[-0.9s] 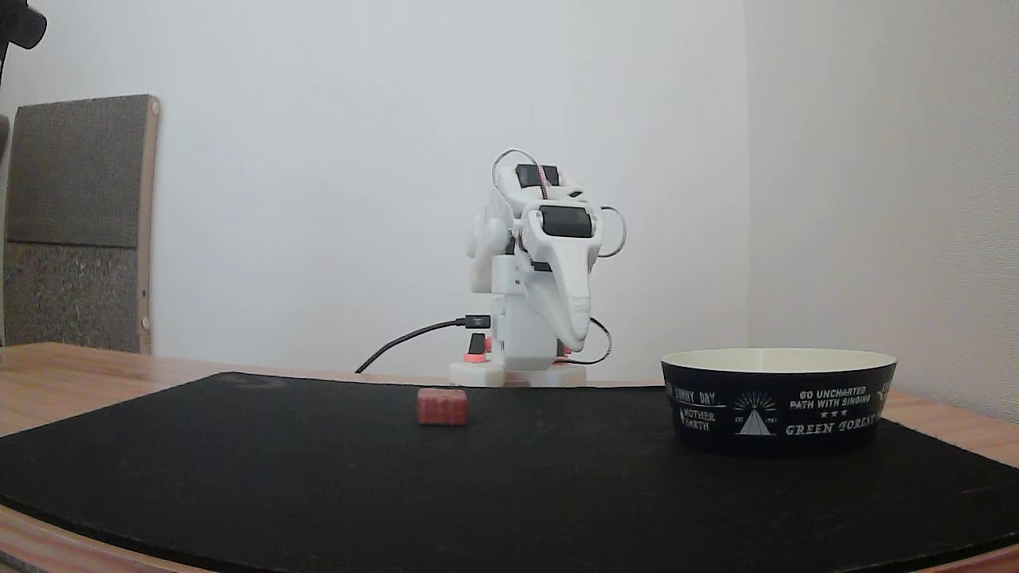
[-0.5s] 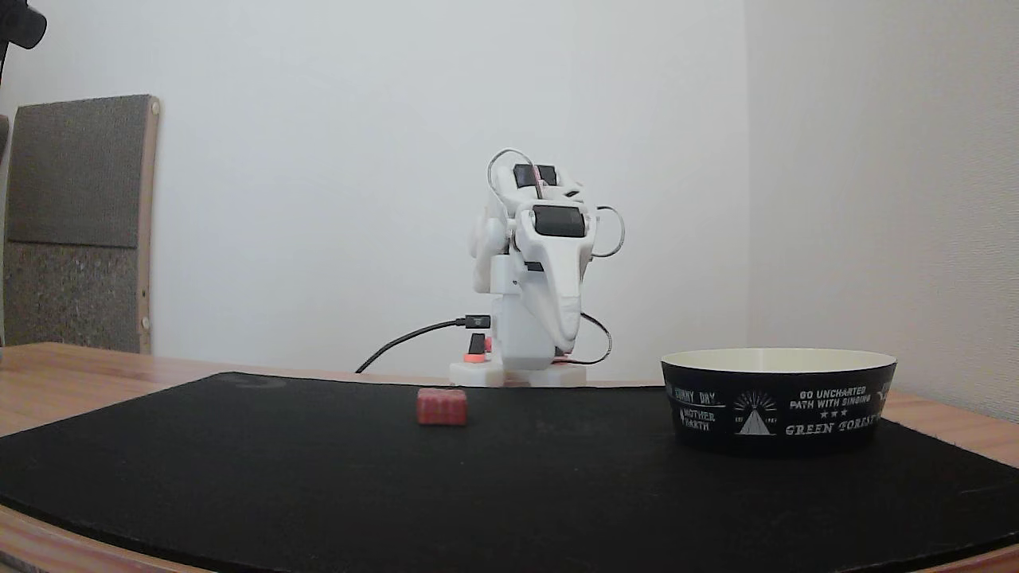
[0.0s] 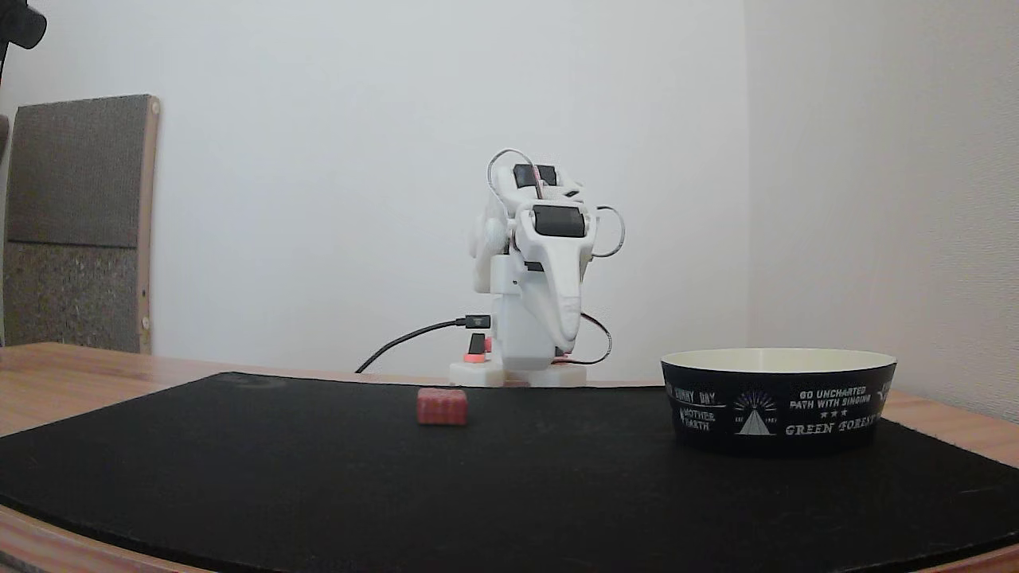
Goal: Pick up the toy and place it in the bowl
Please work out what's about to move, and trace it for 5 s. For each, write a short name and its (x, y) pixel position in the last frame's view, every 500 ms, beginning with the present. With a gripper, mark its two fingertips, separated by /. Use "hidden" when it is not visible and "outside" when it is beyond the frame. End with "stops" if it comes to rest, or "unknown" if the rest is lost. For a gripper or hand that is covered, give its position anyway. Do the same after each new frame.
red toy block: (443, 406) (443, 406) (443, 406) (443, 406) (443, 406) (442, 406) (441, 406) (443, 402) (506, 361) (697, 282) hidden
white robot gripper: (570, 339)/(568, 352) (570, 339)/(568, 352) (536, 244)/(530, 322) (492, 283)/(471, 343) (446, 392)/(411, 391) (432, 412)/(410, 409) (452, 420)/(439, 409) (452, 422)/(449, 404) (520, 374)/(505, 369) (713, 281)/(657, 306) (607, 300)/(584, 317)

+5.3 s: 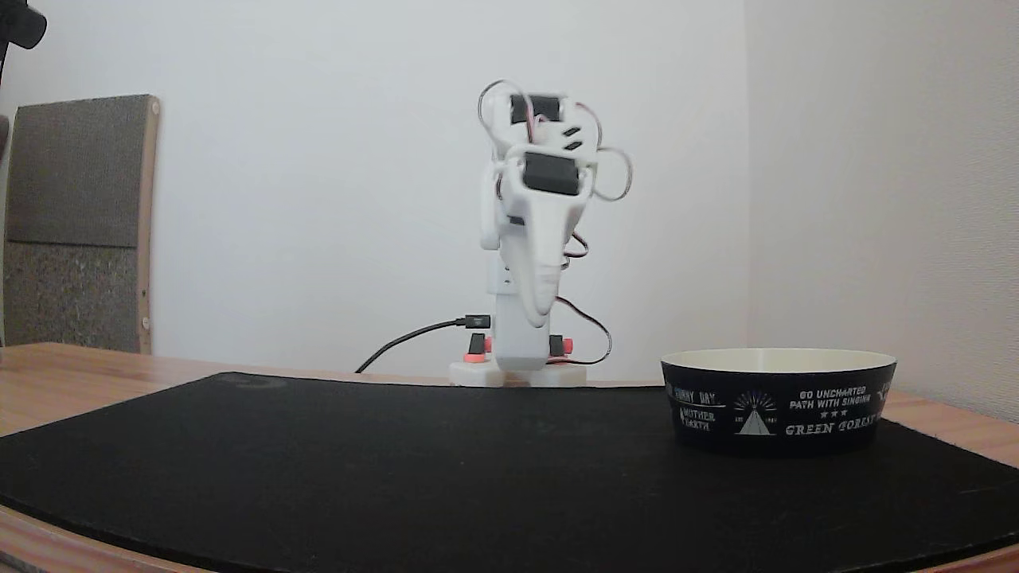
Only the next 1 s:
white robot gripper: (543, 312)/(540, 323) (559, 326)/(556, 338) (568, 334)/(565, 347)

